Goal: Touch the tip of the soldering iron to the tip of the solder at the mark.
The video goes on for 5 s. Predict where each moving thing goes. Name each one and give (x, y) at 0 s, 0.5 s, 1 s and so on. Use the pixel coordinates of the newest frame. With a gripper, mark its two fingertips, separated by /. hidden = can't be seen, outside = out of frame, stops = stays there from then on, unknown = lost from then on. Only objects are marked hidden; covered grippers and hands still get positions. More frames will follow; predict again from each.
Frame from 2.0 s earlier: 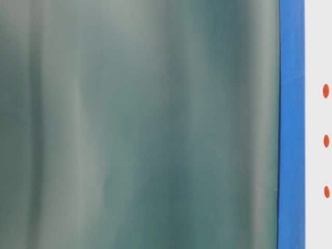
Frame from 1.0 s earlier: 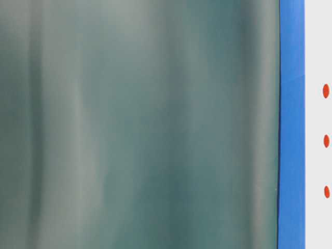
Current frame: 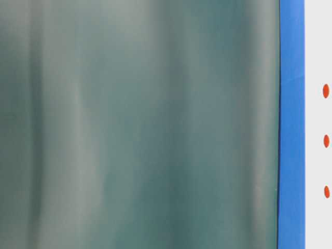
red-handled soldering iron: hidden hidden hidden hidden hidden hidden (279, 53) (277, 53) (273, 54) (270, 56) (270, 56)
yellow solder wire: hidden hidden hidden hidden hidden hidden (293, 207) (289, 208) (289, 215) (304, 224) (321, 225)
left gripper: outside outside outside outside outside outside (285, 226)/(283, 220) (282, 225)/(280, 220) (280, 238)/(278, 233) (292, 248)/(290, 248) (309, 248)/(307, 248)
right gripper: outside outside outside outside outside outside (287, 23)/(285, 18) (286, 24)/(284, 19) (281, 29)/(279, 24) (279, 33)/(276, 27) (279, 33)/(276, 28)

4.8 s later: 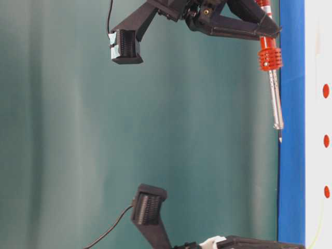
red-handled soldering iron: (270, 56) (270, 56) (272, 61) (280, 77) (295, 92) (303, 98) stops
yellow solder wire: (319, 226) (323, 224) (325, 223) (324, 221) (324, 220) (325, 220) (326, 222) (326, 222) (320, 227) (312, 233) (305, 239)
left gripper: (308, 248)/(306, 248) (311, 248)/(309, 247) (313, 248)/(310, 247) (311, 247)/(309, 243) (311, 246)/(309, 241) (311, 246)/(309, 241) (312, 248)/(310, 244) (313, 248)/(311, 245) (309, 248)/(307, 246) (303, 248)/(301, 246) (298, 248)/(296, 247)
right gripper: (279, 33)/(276, 27) (279, 33)/(276, 28) (280, 42)/(279, 37) (289, 62)/(287, 57) (304, 79)/(302, 73) (313, 84)/(311, 79) stops

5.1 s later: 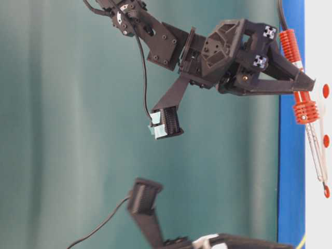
red-handled soldering iron: (303, 99) (284, 83) (265, 66) (258, 54) (258, 51) (260, 50) (263, 49) (281, 51) (296, 54) (305, 56) (305, 56)
yellow solder wire: (303, 240) (293, 238) (283, 236) (276, 229) (284, 212) (298, 202) (304, 203) stops
left gripper: (297, 248)/(295, 247) outside outside (262, 248)/(260, 248) (283, 219)/(281, 216) (304, 198)/(302, 192) (313, 196)/(311, 190) (315, 197)/(313, 191) (315, 198)/(313, 192) (314, 198)/(312, 192) (313, 196)/(311, 189)
right gripper: (313, 86)/(311, 80) (294, 66)/(292, 61) (275, 46)/(272, 41) (267, 27)/(265, 22) (267, 20)/(265, 15) (268, 19)/(266, 14) (271, 18)/(269, 13) (288, 23)/(286, 18) (303, 28)/(301, 22) (312, 30)/(310, 25) (312, 30)/(310, 25)

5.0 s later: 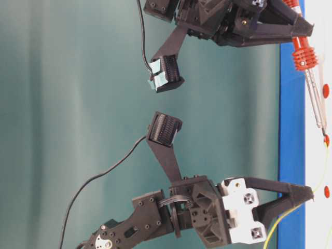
red-handled soldering iron: (305, 56) (305, 56) (305, 56) (305, 56) (305, 56) (305, 56) (284, 48) (261, 38) (261, 30) (263, 28) (267, 28)
yellow solder wire: (303, 202) (303, 202) (303, 202) (303, 202) (289, 201) (275, 206) (273, 214) (271, 208) (264, 191) (262, 185) (265, 186)
left gripper: (313, 196)/(311, 189) (313, 196)/(311, 190) (313, 195)/(311, 189) (313, 195)/(311, 189) (293, 200)/(291, 194) (272, 215)/(270, 210) (266, 228)/(264, 222) (268, 216)/(265, 211) (273, 185)/(271, 180) (296, 153)/(294, 147) (310, 144)/(308, 138)
right gripper: (312, 30)/(310, 25) (312, 30)/(310, 25) (312, 30)/(310, 25) (312, 30)/(310, 25) (312, 30)/(310, 25) (312, 30)/(310, 25) (291, 17)/(289, 13) (267, 2)/(265, 0) (267, 1)/(265, 0) (269, 0)/(266, 0) (271, 0)/(269, 0)

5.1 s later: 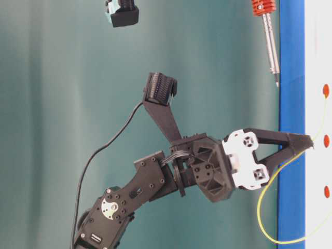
red-handled soldering iron: (268, 27) (291, 27) (299, 27) (303, 27) (307, 27) (307, 27) (307, 27) (307, 27) (296, 28) (269, 29) (251, 31)
yellow solder wire: (266, 187) (265, 187) (265, 186) (264, 185) (264, 185) (264, 185) (265, 185) (256, 184) (250, 184) (255, 186) (260, 188)
left gripper: (313, 144)/(311, 138) (312, 144)/(310, 138) (311, 143)/(309, 137) (310, 142)/(308, 136) (310, 141)/(308, 135) (311, 141)/(309, 135) (312, 141)/(310, 136) (292, 149)/(290, 144) (271, 162)/(269, 156) (269, 173)/(266, 167) (277, 190)/(275, 184)
right gripper: (271, 0)/(269, 0) (293, 0)/(291, 0) (300, 0)/(298, 0) (303, 0)/(301, 0) (306, 0)/(304, 0) (306, 0)/(304, 0) (306, 0)/(304, 0) (306, 0)/(304, 0) (306, 0)/(304, 0) outside outside

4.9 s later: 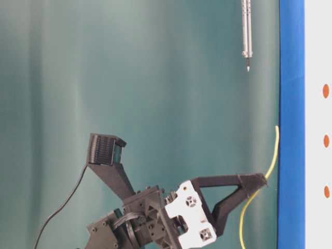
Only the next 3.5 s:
red-handled soldering iron: (247, 30) (271, 36) hidden hidden hidden hidden hidden hidden
left gripper: (267, 182)/(264, 176) (321, 225)/(320, 217) outside outside outside outside outside outside

